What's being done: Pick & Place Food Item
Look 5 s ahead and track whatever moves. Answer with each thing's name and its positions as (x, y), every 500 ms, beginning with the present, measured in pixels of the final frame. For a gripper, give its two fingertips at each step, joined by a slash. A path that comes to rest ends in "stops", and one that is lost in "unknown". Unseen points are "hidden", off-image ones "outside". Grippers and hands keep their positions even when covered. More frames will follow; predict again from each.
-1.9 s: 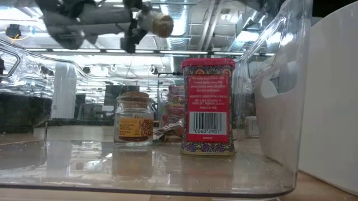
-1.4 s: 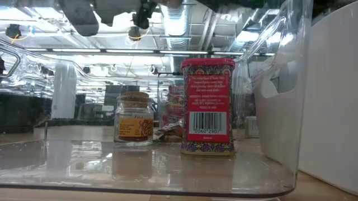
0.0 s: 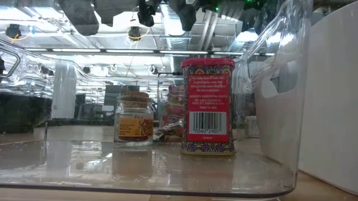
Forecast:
furikake seasoning glass jar: hidden hidden (175, 1) (175, 1) (176, 1) (176, 2) (181, 9) (193, 16) (219, 23) (231, 13) (210, 1)
robot's left gripper: outside outside outside outside outside (163, 1)/outside outside (134, 14)/outside (141, 18)/(138, 2) (142, 11)/outside (139, 33)/(142, 24)
robot's right gripper: (162, 2)/outside (166, 6)/outside (163, 8)/outside (166, 6)/outside (166, 3)/outside (171, 3)/outside (181, 7)/outside (196, 9)/(201, 9) (227, 1)/(221, 14) outside/(241, 0) outside

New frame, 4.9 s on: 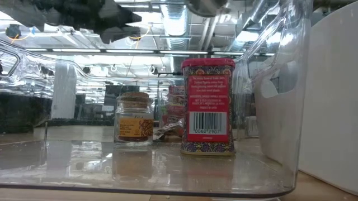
furikake seasoning glass jar: (210, 1) hidden hidden (190, 17) (202, 35) (214, 58) (224, 76) (229, 80) stops
robot's left gripper: (140, 30)/(141, 20) (135, 42)/(141, 34) (135, 45)/(140, 37) (135, 45)/(140, 36) (135, 45)/(140, 35) (135, 45)/(140, 35) (135, 45)/(140, 35) (135, 45)/(140, 35) (134, 48)/(139, 38) (137, 57)/(141, 49) (140, 56)/(146, 52)
robot's right gripper: outside outside outside outside outside/(185, 12) outside/(189, 13) (230, 9)/(193, 49) outside/(197, 53) outside (222, 19)/(220, 19) (259, 64)/(258, 63)

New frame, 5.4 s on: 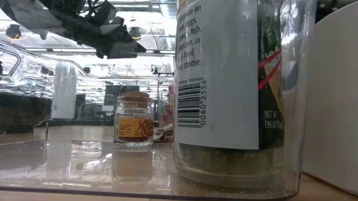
robot's right gripper: (286, 87)/(284, 91) (299, 123)/(303, 120) (295, 130)/(303, 126) (295, 126)/(302, 122) (291, 116)/(301, 114) (295, 130)/(304, 127) (293, 131)/(300, 123) (290, 129)/(293, 124) (285, 130)/(285, 127) (286, 136)/(284, 134) (286, 135)/(284, 134)

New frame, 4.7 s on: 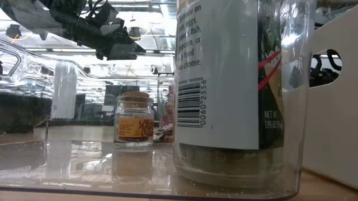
robot's left gripper: (137, 57)/(145, 53) (137, 57)/(145, 53) (141, 56)/(147, 50) (142, 55)/(146, 50) (135, 68)/(138, 64) (134, 65)/(138, 61) stops
robot's right gripper: (286, 136)/(285, 134) (284, 132)/(282, 132) (270, 109)/(269, 112) (274, 89)/(272, 93) (315, 76)/(310, 80) (306, 83)/(298, 88) (298, 98)/(289, 101) (285, 91)/(271, 96) (263, 64)/(260, 73) (279, 85)/(274, 91) (277, 92)/(273, 96)

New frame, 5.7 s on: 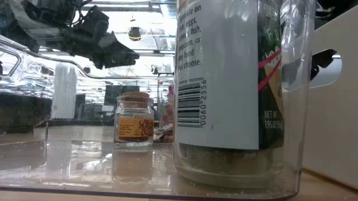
furikake seasoning glass jar: (229, 80) (229, 80) (229, 80) (229, 80) (229, 80) (229, 80) (229, 80) (229, 80) (231, 80) (239, 80) (242, 80)
white-capped bagel seasoning jar: hidden hidden hidden hidden hidden hidden hidden (113, 14) (132, 39) (144, 54) (137, 66)
robot's right gripper: (275, 85)/(275, 93) (274, 91)/(272, 98) (273, 94)/(272, 98) (255, 50)/(252, 60) outside/(211, 4) outside outside outside outside/(126, 20) outside/(136, 30) outside/(126, 38)

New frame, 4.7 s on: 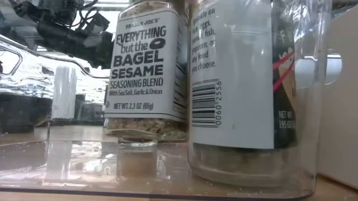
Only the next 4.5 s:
white-capped bagel seasoning jar: (149, 60) (130, 71) (124, 117) (123, 128) stops
robot's right gripper: (165, 5)/(139, 35) outside/(123, 37) outside/(147, 1) (217, 11)/(199, 32) (246, 47)/(236, 58) (252, 76)/(239, 86) (256, 110)/(249, 122) (259, 140)/(255, 142) (262, 144)/(262, 139) (255, 140)/(253, 135)

